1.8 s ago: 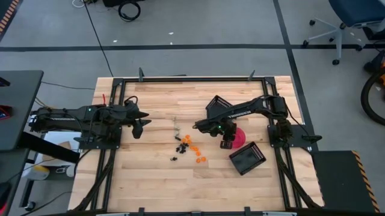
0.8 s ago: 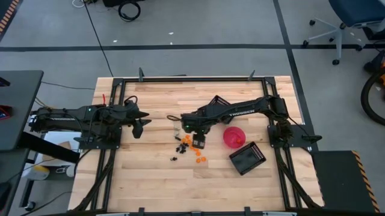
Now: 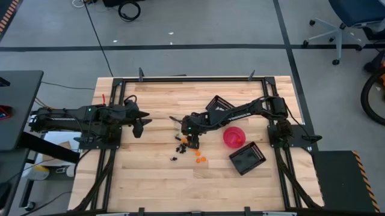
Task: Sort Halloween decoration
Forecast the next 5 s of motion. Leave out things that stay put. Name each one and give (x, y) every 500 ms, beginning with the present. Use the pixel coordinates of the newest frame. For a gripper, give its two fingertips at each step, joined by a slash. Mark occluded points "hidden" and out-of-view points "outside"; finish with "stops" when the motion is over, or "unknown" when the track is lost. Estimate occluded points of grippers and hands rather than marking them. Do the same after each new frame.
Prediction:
robot's right gripper: (187, 138)/(188, 130) (185, 137)/(186, 129) (185, 140)/(186, 132) (186, 139)/(187, 131) (187, 140)/(188, 133) (187, 138)/(188, 135) (193, 137)/(193, 135) (198, 142)/(198, 139) (221, 137)/(221, 135) (229, 142)/(230, 138) (227, 139)/(228, 133)

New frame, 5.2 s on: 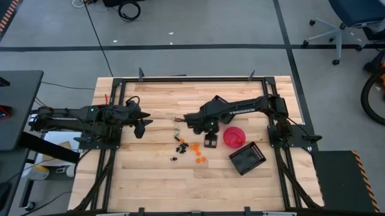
small orange pumpkin: (192, 146) hidden hidden hidden hidden hidden hidden hidden hidden hidden (227, 142)
robot's right gripper: (212, 140)/(212, 134) (191, 149)/(191, 140) (195, 150)/(195, 142) (189, 149)/(188, 141) (193, 154)/(193, 146) (191, 150)/(191, 147) (191, 151)/(191, 147) (208, 146)/(207, 142) (228, 139)/(228, 135) (232, 141)/(232, 134) (215, 148)/(213, 140)

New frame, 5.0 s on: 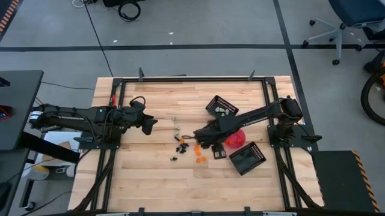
small orange pumpkin: (197, 145) hidden hidden hidden hidden hidden hidden (206, 149) hidden hidden hidden
robot's right gripper: (215, 148)/(213, 140) (202, 149)/(200, 142) (199, 148)/(197, 142) (197, 148)/(195, 144) (197, 145)/(196, 142) (210, 141)/(209, 138) (227, 139)/(226, 136) (212, 143)/(211, 140) (208, 157)/(206, 150) (204, 156)/(203, 149) (204, 155)/(203, 148)

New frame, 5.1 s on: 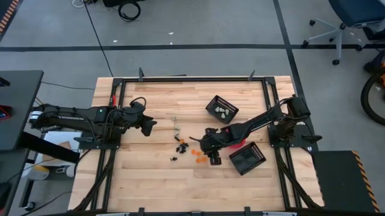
robot's right gripper: (204, 154)/(203, 148) (204, 153)/(203, 146) (202, 152)/(202, 147) (203, 152)/(203, 148) (207, 148)/(206, 145) (217, 143)/(216, 139) (227, 138)/(226, 135) (232, 140)/(232, 136) (232, 143)/(232, 137) (219, 139)/(219, 133) (201, 145)/(200, 137)

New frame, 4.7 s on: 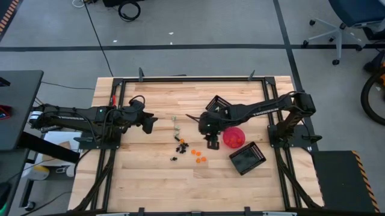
robot's right gripper: (204, 139)/(204, 133) (200, 150)/(200, 141) (200, 155)/(199, 145) (194, 156)/(193, 148) (191, 156)/(191, 148) (194, 155)/(193, 149) (193, 154)/(193, 150) (196, 150)/(196, 146) (215, 142)/(215, 138) (231, 140)/(231, 137) (230, 136)/(230, 132)

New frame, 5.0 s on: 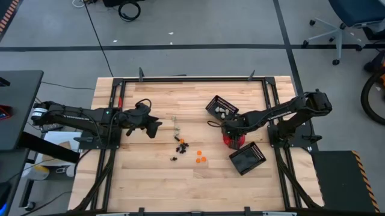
robot's right gripper: (230, 136)/(230, 132) (230, 140)/(231, 135) (216, 134)/(217, 128) (195, 143)/(196, 137) (185, 148)/(185, 142) (180, 152)/(180, 145) (181, 152)/(181, 146) (182, 152)/(181, 147) (183, 149)/(183, 147) (203, 153)/(202, 151) (237, 160)/(236, 158)

